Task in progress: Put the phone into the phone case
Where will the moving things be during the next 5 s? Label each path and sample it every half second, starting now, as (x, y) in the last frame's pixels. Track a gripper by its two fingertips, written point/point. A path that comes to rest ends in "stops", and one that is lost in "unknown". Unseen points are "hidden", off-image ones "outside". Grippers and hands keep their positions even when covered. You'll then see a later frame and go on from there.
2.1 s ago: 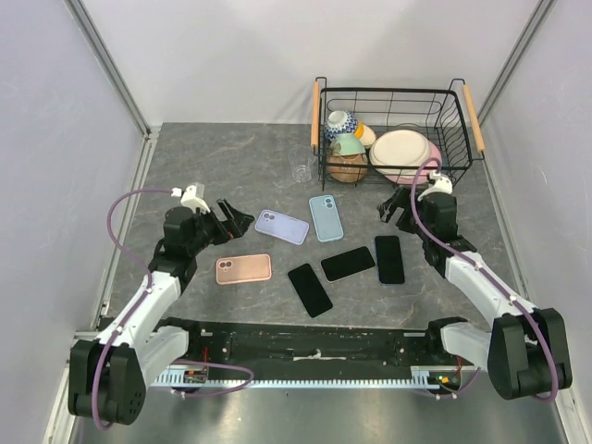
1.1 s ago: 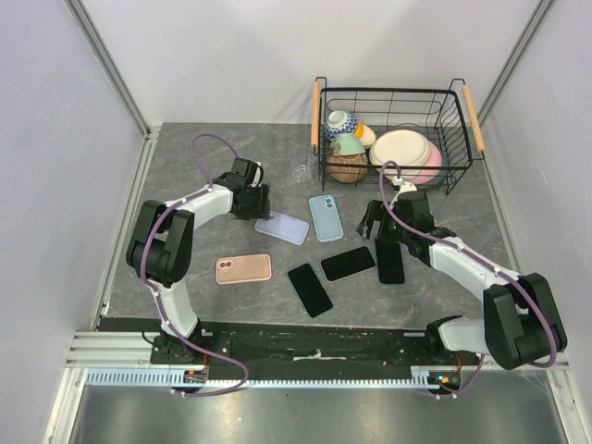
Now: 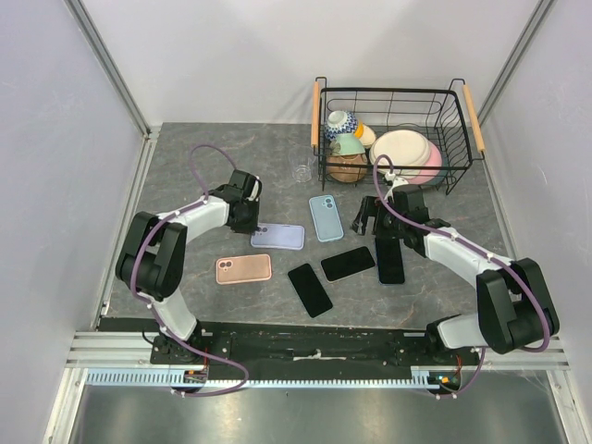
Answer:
black phone with blue edge: (389, 259) (389, 259) (389, 259) (389, 259) (389, 259) (391, 258) (393, 251) (381, 240) (378, 239) stops
robot's left gripper: (253, 232)/(253, 232) (251, 232)/(260, 233) (271, 223)/(289, 224) (307, 254)/(321, 255) (314, 263)/(328, 263) (322, 269)/(337, 268) (333, 266)/(347, 262) (312, 246)/(325, 240) (309, 249)/(322, 245) (315, 255)/(326, 252) (316, 258)/(327, 255)
robot's right gripper: (351, 226)/(376, 228) (344, 229)/(368, 230) (344, 225)/(369, 226) (347, 228)/(372, 228) (347, 237)/(372, 237) (350, 246)/(375, 246) (353, 242)/(376, 242) (327, 241)/(350, 239) (341, 249)/(367, 251) (362, 262)/(386, 269) (354, 262)/(372, 271)

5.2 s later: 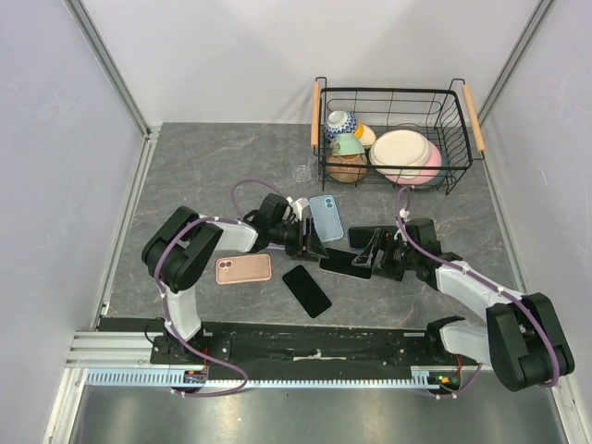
black phone with light edge: (346, 264) (345, 260) (344, 258) (325, 242) (301, 228) (286, 228) (287, 232) (288, 232) (288, 234) (296, 244) (318, 240)
robot's left gripper: (318, 259)/(328, 256) (328, 262)/(334, 260) (334, 259)/(334, 259) (322, 251)/(322, 251) (275, 223)/(275, 223) (274, 234)/(274, 234) (275, 237)/(275, 237) (276, 237)/(276, 237) (276, 237)/(276, 239) (265, 212)/(278, 212) (238, 226)/(261, 221)
robot's right gripper: (354, 262)/(372, 271) (351, 261)/(367, 270) (351, 261)/(368, 270) (353, 255)/(373, 262) (344, 240)/(361, 244) (321, 232)/(328, 229) (312, 236)/(313, 232) (308, 235)/(308, 234) (307, 236)/(307, 236) (309, 243)/(309, 243) (337, 237)/(337, 237)

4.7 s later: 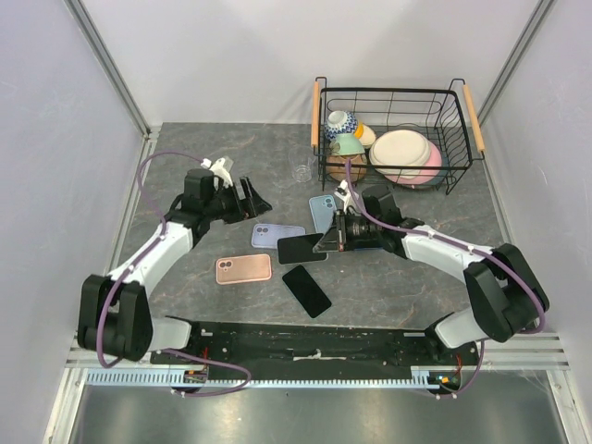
black phone with light edge: (302, 249) (332, 232) (315, 230) (298, 226) (283, 224) (283, 228) (281, 231) (281, 234) (279, 234) stops
robot's left gripper: (251, 212)/(270, 207) (238, 228)/(261, 223) (240, 226)/(262, 221) (234, 210)/(256, 207) (237, 222)/(259, 218) (241, 226)/(262, 221) (247, 228)/(268, 223) (252, 232)/(272, 227) (254, 233)/(273, 227) (254, 232)/(273, 227) (250, 224)/(270, 219)
robot's right gripper: (315, 249)/(315, 249) (344, 234)/(344, 234) (332, 236)/(332, 236) (298, 221)/(298, 221) (296, 226)/(296, 226) (296, 230)/(296, 230) (295, 234)/(295, 234) (295, 238)/(295, 238) stops

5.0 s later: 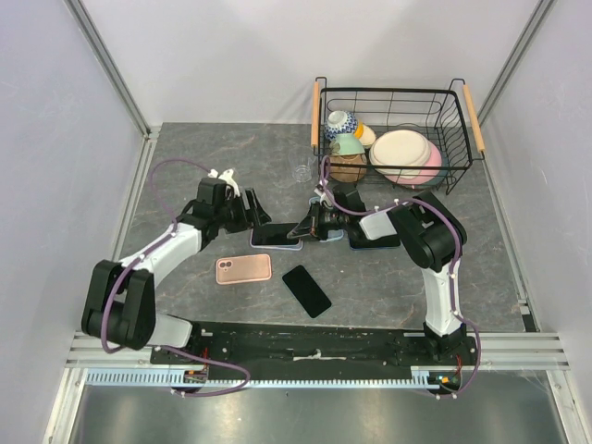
robot's left gripper: (250, 224)/(269, 219) (271, 225)/(272, 224) (282, 230)/(282, 230) (283, 224)/(283, 224) (281, 231)/(281, 231) (281, 233)/(281, 233) (281, 234)/(281, 234) (281, 234)/(281, 234) (281, 235)/(281, 235) (281, 236)/(281, 236) (288, 239)/(288, 239)
robot's right gripper: (291, 239)/(291, 239) (290, 239)/(291, 239) (286, 239)/(291, 241) (284, 238)/(292, 239) (284, 237)/(294, 238) (287, 236)/(300, 236) (293, 237)/(308, 236) (310, 241)/(323, 242) (303, 241)/(309, 243) (300, 240)/(303, 242) (299, 241)/(302, 242)

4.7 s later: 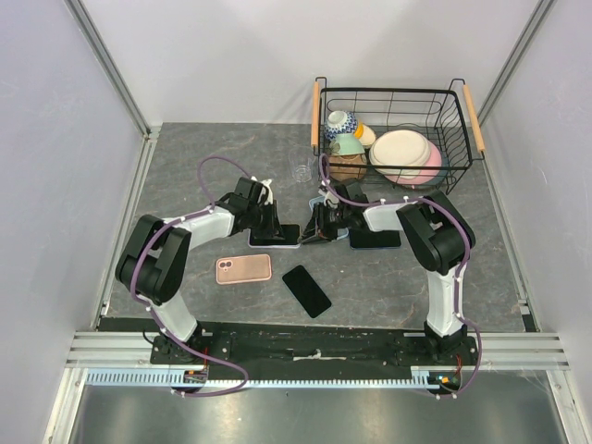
robot's left gripper: (284, 237)/(284, 237) (293, 242)/(293, 242) (293, 243)/(293, 243) (279, 242)/(279, 242) (275, 243)/(275, 243) (277, 243)/(277, 243) (285, 233)/(285, 233) (295, 227)/(295, 227) (295, 224)/(295, 224) (282, 227)/(284, 227) (255, 222)/(268, 219)
robot's right gripper: (300, 241)/(303, 242) (298, 241)/(301, 242) (299, 241)/(301, 241) (294, 240)/(307, 239) (300, 230)/(308, 234) (299, 228)/(302, 229) (299, 229)/(301, 230) (299, 229)/(300, 229) (299, 228)/(300, 228) (301, 227)/(301, 227) (306, 226)/(314, 226)

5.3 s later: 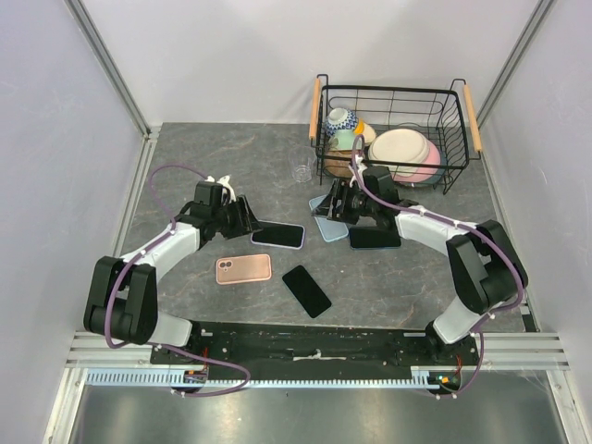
black phone with light edge: (278, 235) (277, 235) (263, 233) (238, 231) (230, 232) stops
lavender phone case: (278, 235) (277, 235) (263, 234) (238, 232) (230, 233) stops
pink phone case: (243, 269) (243, 269) (243, 269) (243, 269) (243, 269) (243, 269) (243, 270) (251, 264) (267, 255) (287, 248) (294, 247)
robot's right gripper: (313, 213)/(326, 216) (302, 233)/(315, 235) (290, 232)/(294, 232) (255, 232)/(259, 233) (264, 240)/(272, 240) (271, 252)/(279, 252) (269, 264)/(271, 264) (271, 262)/(271, 262) (298, 244)/(298, 244) (318, 245)/(318, 245) (321, 244)/(328, 244)

